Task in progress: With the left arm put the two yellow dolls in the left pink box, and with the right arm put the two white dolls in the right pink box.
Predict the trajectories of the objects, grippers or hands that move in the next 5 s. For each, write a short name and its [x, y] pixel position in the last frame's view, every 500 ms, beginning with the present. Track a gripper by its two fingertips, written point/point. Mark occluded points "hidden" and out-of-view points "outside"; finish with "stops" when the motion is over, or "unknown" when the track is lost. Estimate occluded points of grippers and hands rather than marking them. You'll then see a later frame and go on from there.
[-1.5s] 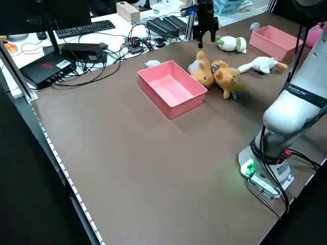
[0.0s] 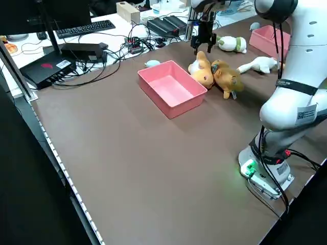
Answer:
yellow plush doll with purple fins: [201, 70] [202, 69] [203, 67] [204, 66] [193, 67] [184, 71] [187, 85] [183, 86] [179, 87] stops
robot's left gripper: [207, 53]/[195, 55] [204, 60]/[192, 62] [200, 66]/[194, 66] [198, 59]/[198, 59] [195, 42]/[195, 42] [174, 67]/[174, 67] [178, 80]/[178, 80] [175, 81]/[175, 81] [180, 78]/[171, 79] [193, 57]/[180, 59] [215, 54]/[206, 57]
robot's right gripper: outside outside [281, 4]/[280, 9] [263, 18]/[263, 23] [240, 23]/[240, 28] [235, 34]/[236, 39] [234, 35]/[237, 41] [235, 40]/[239, 46] [236, 41]/[238, 45] [237, 41]/[238, 42] [249, 26]/[250, 27]

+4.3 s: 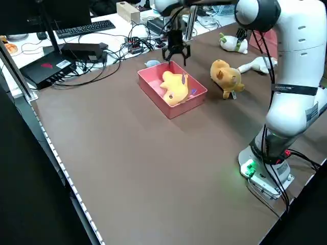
yellow plush pig doll: [226, 78] [226, 78] [226, 78] [227, 79] [227, 80] [227, 80] [226, 81] [224, 77] [214, 70] [196, 64] [179, 57]
white and green plush doll: [234, 44] hidden hidden hidden hidden hidden hidden hidden hidden hidden [272, 39]
robot's left gripper: [186, 64]/[172, 66] [209, 52]/[199, 54] [220, 58]/[212, 64] [224, 64]/[215, 69] [227, 68]/[217, 74] [226, 72]/[219, 76] [222, 74]/[221, 74] [222, 68]/[221, 69] [214, 60]/[212, 61] [196, 49]/[195, 49] [180, 45]/[179, 44]
robot's right gripper: [237, 42]/[238, 43] [244, 34]/[244, 35] [266, 14]/[266, 15] [287, 19]/[288, 20] [288, 34]/[289, 34] [288, 38]/[289, 39] [286, 38]/[292, 41] [288, 21]/[298, 24] [280, 32]/[288, 37] [269, 51]/[275, 58] [265, 54]/[270, 61]

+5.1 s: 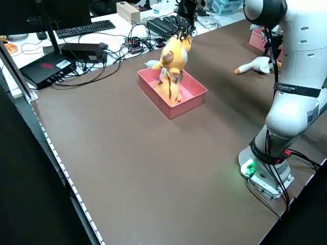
yellow plush pig doll: [174, 55] [172, 55] [181, 63] [185, 69] [186, 74] [186, 79] [186, 77] stops
white plush goose doll: [263, 65] [262, 65] [260, 58] hidden hidden hidden hidden hidden [275, 38] stops
robot's left gripper: [178, 44]/[177, 43] [176, 42]/[175, 42] [186, 54]/[185, 54] [188, 56]/[187, 56] [186, 65]/[185, 65] [189, 67]/[184, 69] [185, 49]/[171, 52] [187, 27]/[174, 29] [201, 11]/[188, 13] [205, 27]/[193, 32] [204, 26]/[192, 31]
robot's right gripper: [265, 55]/[270, 62] [265, 60]/[267, 62] [264, 57]/[265, 58] [272, 26]/[272, 27] [278, 19]/[278, 20] [276, 27]/[276, 27] [272, 35]/[272, 36] [276, 26]/[275, 30] outside outside outside

